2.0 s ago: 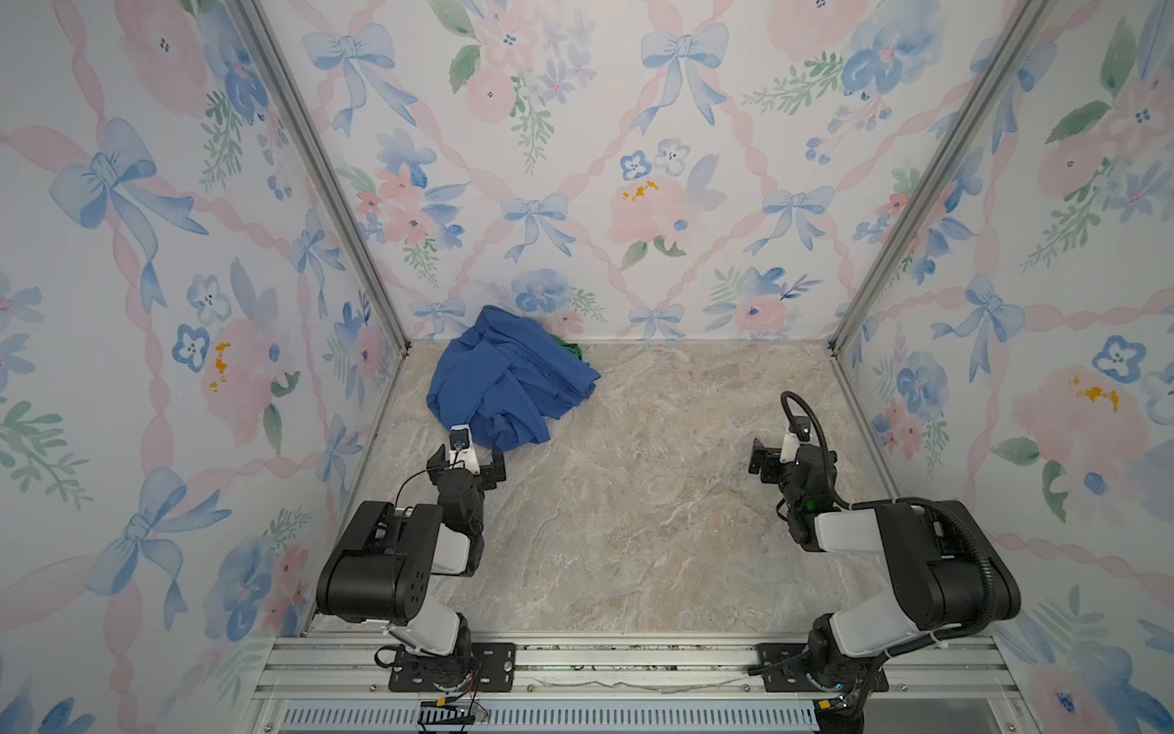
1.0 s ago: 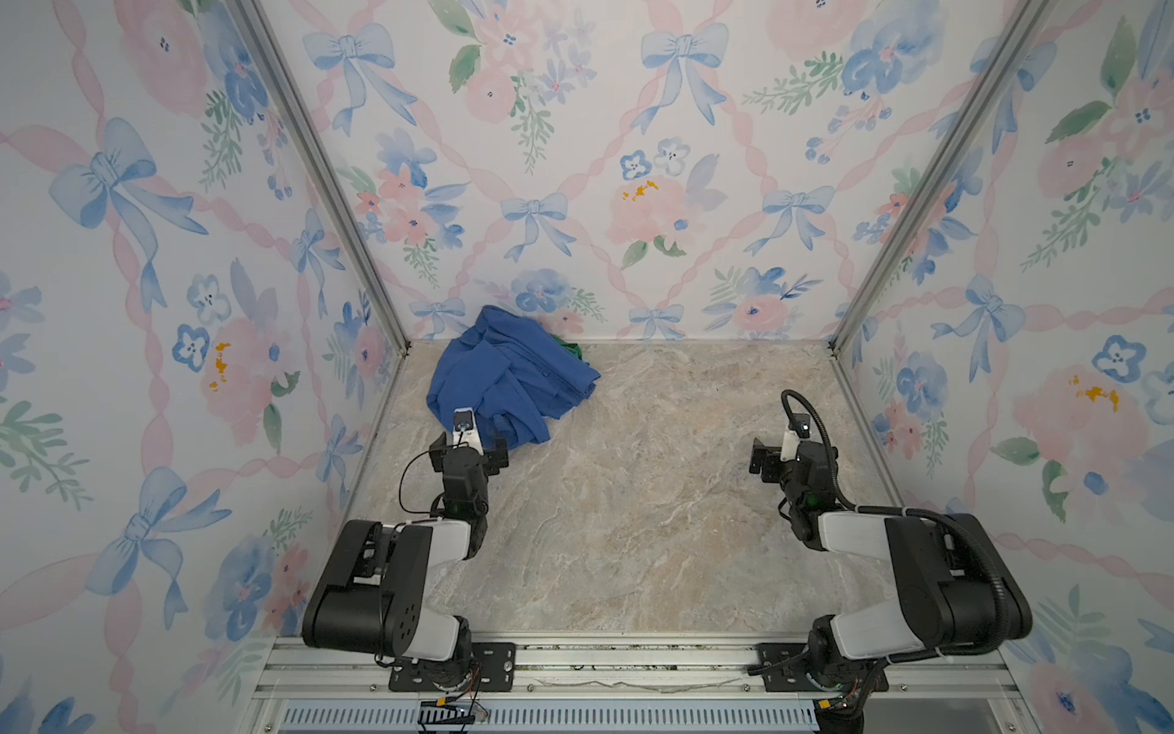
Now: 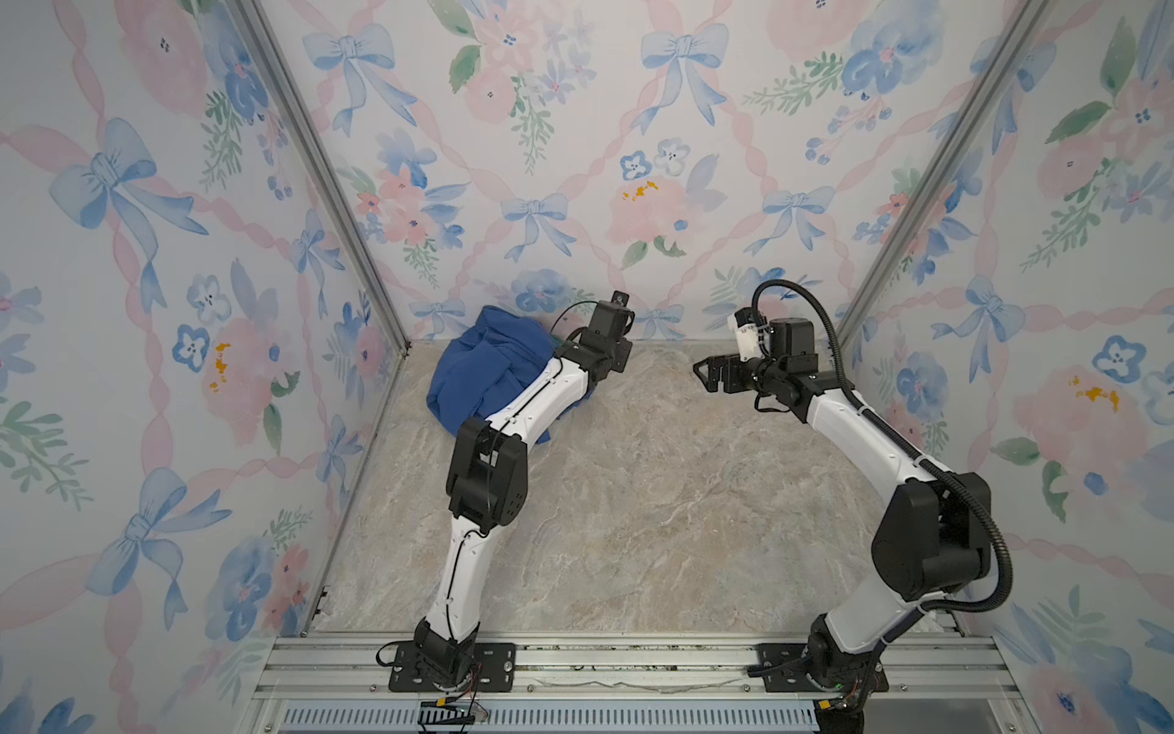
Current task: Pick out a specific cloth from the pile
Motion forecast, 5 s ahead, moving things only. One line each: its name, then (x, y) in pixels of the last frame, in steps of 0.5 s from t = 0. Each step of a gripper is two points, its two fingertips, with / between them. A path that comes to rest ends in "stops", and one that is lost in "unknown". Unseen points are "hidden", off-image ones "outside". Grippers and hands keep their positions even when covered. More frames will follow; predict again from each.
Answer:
dark blue cloth: (506, 378) (506, 378) (505, 378) (488, 379) (471, 379) stops
green cloth: hidden (563, 356) (563, 356) hidden hidden hidden (525, 358) stops
robot's left gripper: (603, 340)/(614, 343) (621, 377)/(625, 378) (591, 383)/(595, 385) (549, 376)/(553, 378) (534, 364)/(535, 365) (521, 353)/(535, 354) (558, 363)/(571, 365) (549, 368)/(561, 375) (552, 371)/(560, 376) stops
robot's right gripper: (694, 368)/(730, 363) (689, 401)/(722, 395) (691, 408)/(723, 401) (689, 418)/(721, 412) (686, 418)/(717, 412) (682, 418)/(711, 412) (680, 420)/(710, 415) (680, 424)/(709, 419) (678, 437)/(707, 432) stops

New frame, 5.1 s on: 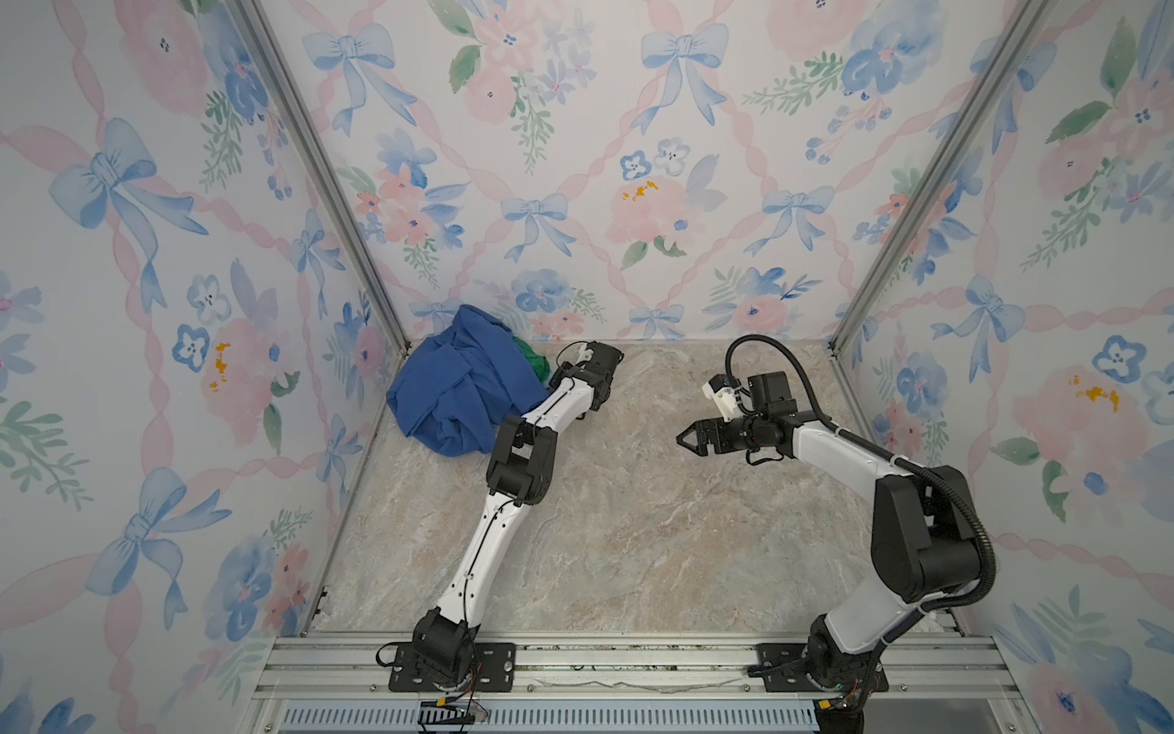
dark blue cloth: (464, 382) (464, 382) (464, 382) (459, 384) (446, 393) (466, 387) (468, 391) (473, 390) (486, 387) (499, 391) (501, 391)
light blue shirt: hidden hidden hidden hidden (501, 286) (565, 446) (587, 450) (605, 398) (633, 297) (802, 330) (699, 418)
green cloth: (528, 361) (528, 361) (528, 358) hidden hidden (530, 371) (539, 380) (539, 380) hidden (570, 371) (574, 374)
robot's left gripper: (554, 377)/(557, 380) (547, 376)/(553, 380) (550, 366)/(551, 367) (500, 227)/(501, 227) (479, 78)/(482, 78) (626, 354)/(627, 354) (577, 446)/(617, 462) (606, 444)/(607, 444) (661, 247)/(664, 247) (777, 256)/(779, 257) (679, 401)/(705, 422)
robot's right gripper: (678, 440)/(706, 436) (677, 441)/(706, 436) (675, 436)/(703, 431) (642, 446)/(671, 431) (644, 439)/(682, 422) (703, 432)/(747, 423) (700, 445)/(742, 436) (701, 454)/(743, 445) (725, 447)/(770, 442) (781, 446)/(832, 453) (771, 447)/(820, 454)

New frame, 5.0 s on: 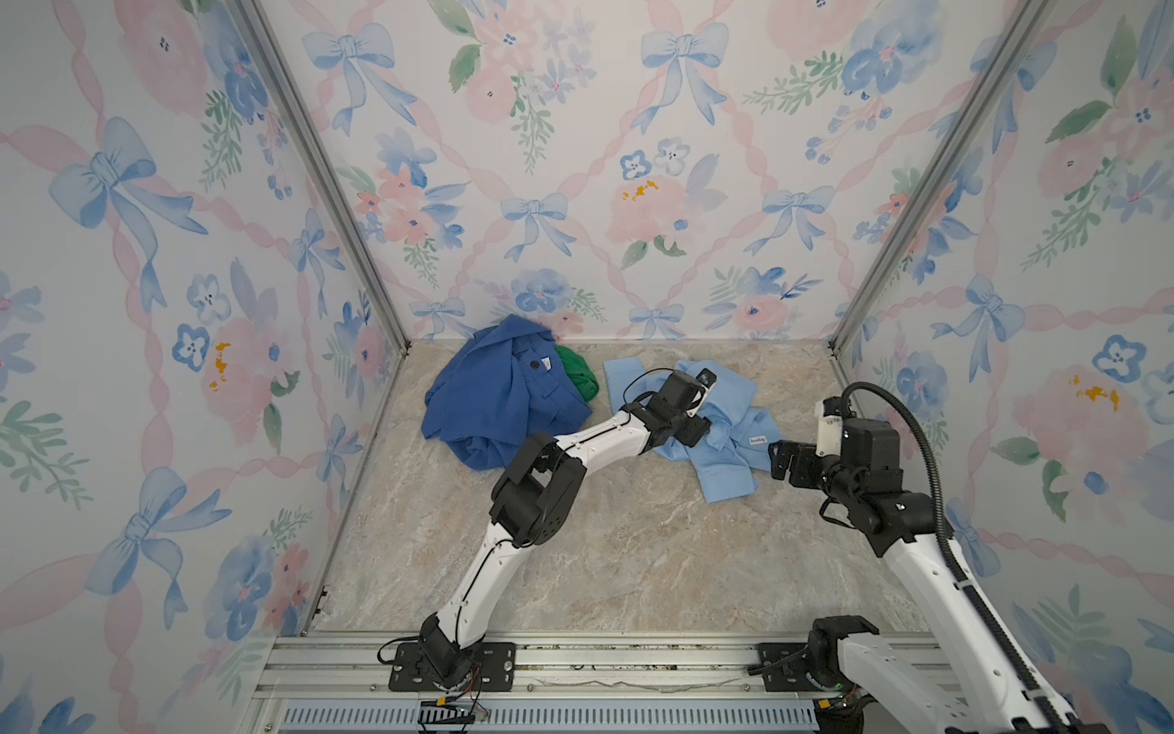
light blue shirt: (699, 418) (697, 420) (696, 420) (692, 420) (757, 379) (823, 366) (717, 378) (723, 407) stops
robot's left gripper: (679, 401)/(705, 422) (595, 414)/(633, 452) (560, 429)/(600, 468) (570, 419)/(606, 461) (568, 411)/(605, 451) (562, 405)/(598, 443) (564, 406)/(600, 444) (566, 408)/(601, 446) (539, 400)/(579, 425) (520, 409)/(561, 422) (518, 408)/(560, 421)
robot's right gripper: (771, 447)/(820, 454) (702, 424)/(743, 414) (671, 422)/(706, 408) (695, 411)/(696, 410) (904, 212)/(906, 212) (823, 221)/(826, 220) (739, 311)/(741, 311) (770, 390)/(798, 392) (677, 370)/(716, 346) (621, 404)/(652, 383) (628, 412)/(648, 398)

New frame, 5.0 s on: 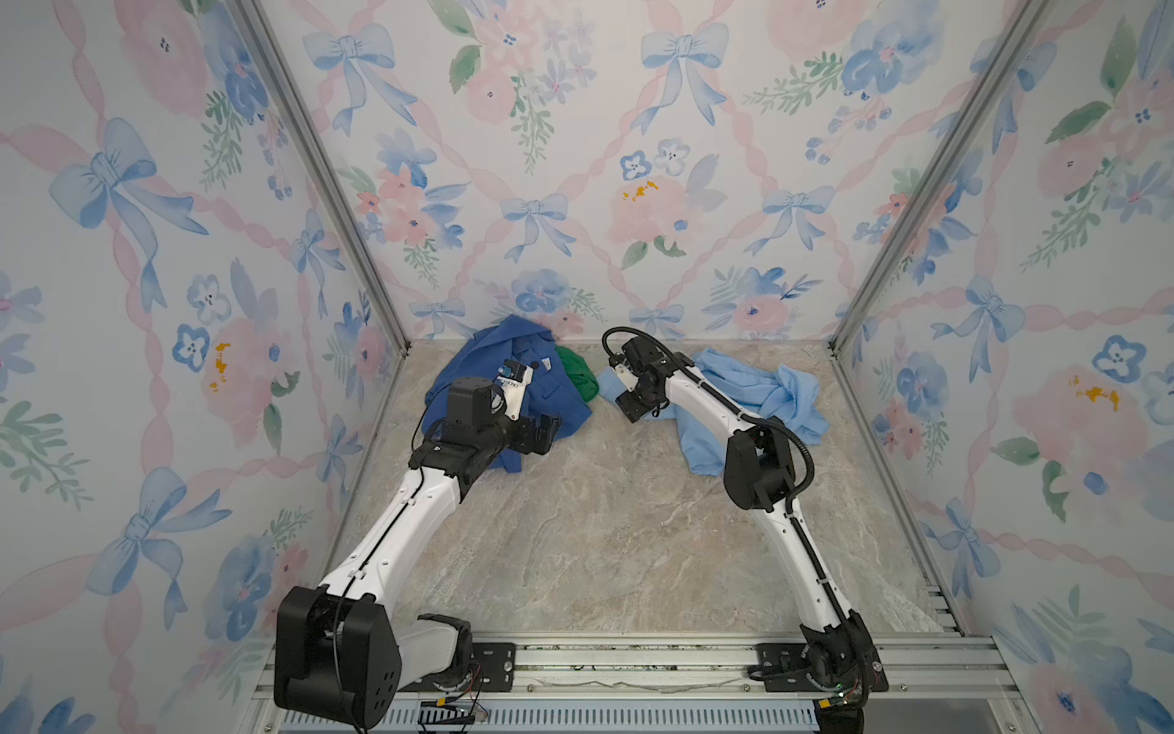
light blue shirt: (725, 407) (732, 406) (750, 400) (772, 420) (768, 422) (770, 422) (780, 414) (796, 409) (812, 421) stops
robot's right gripper: (626, 412)/(648, 397) (665, 406)/(666, 405) (730, 353)/(731, 352) (805, 402)/(823, 413) (717, 391)/(758, 389) (689, 436)/(721, 416) (706, 423)/(707, 422) (803, 369)/(805, 370) (796, 409)/(809, 428) (827, 380)/(863, 405) (777, 428)/(819, 442)

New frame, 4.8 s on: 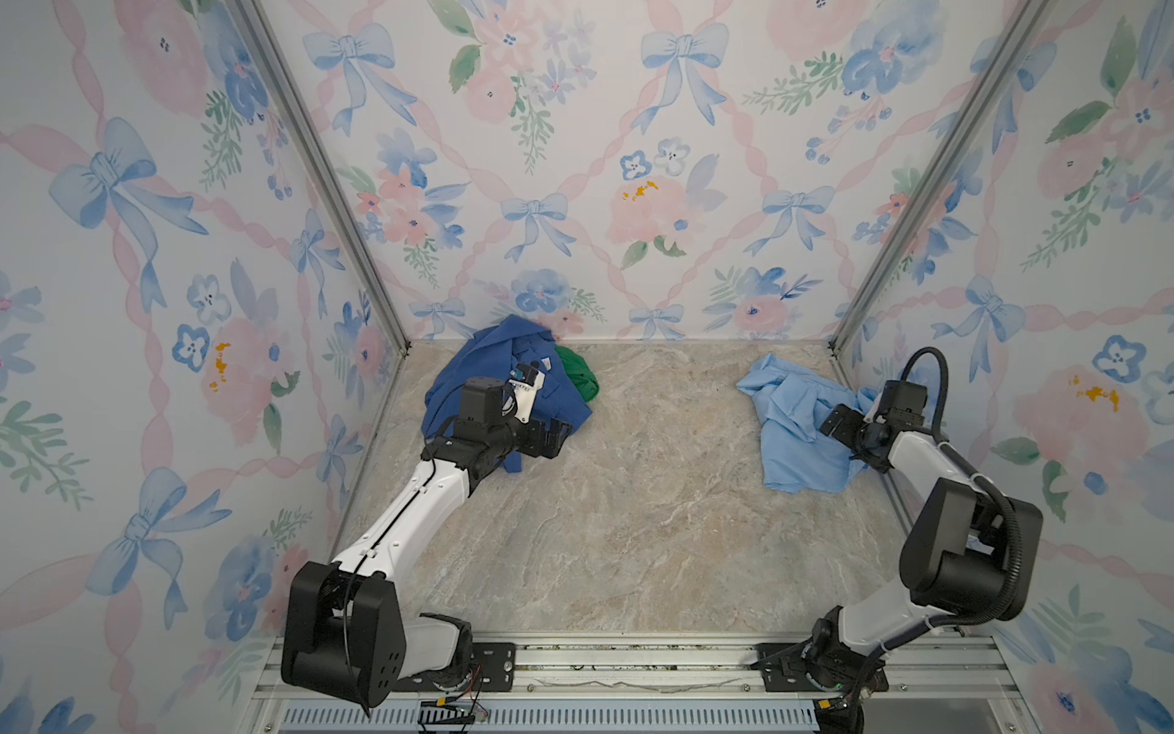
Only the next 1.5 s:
robot's left gripper: (531, 416)/(570, 428) (434, 485)/(482, 478) (440, 457)/(487, 450) (449, 446)/(495, 442)
robot's right gripper: (826, 423)/(864, 450) (762, 446)/(807, 452) (752, 451)/(797, 451) (752, 438)/(797, 439)

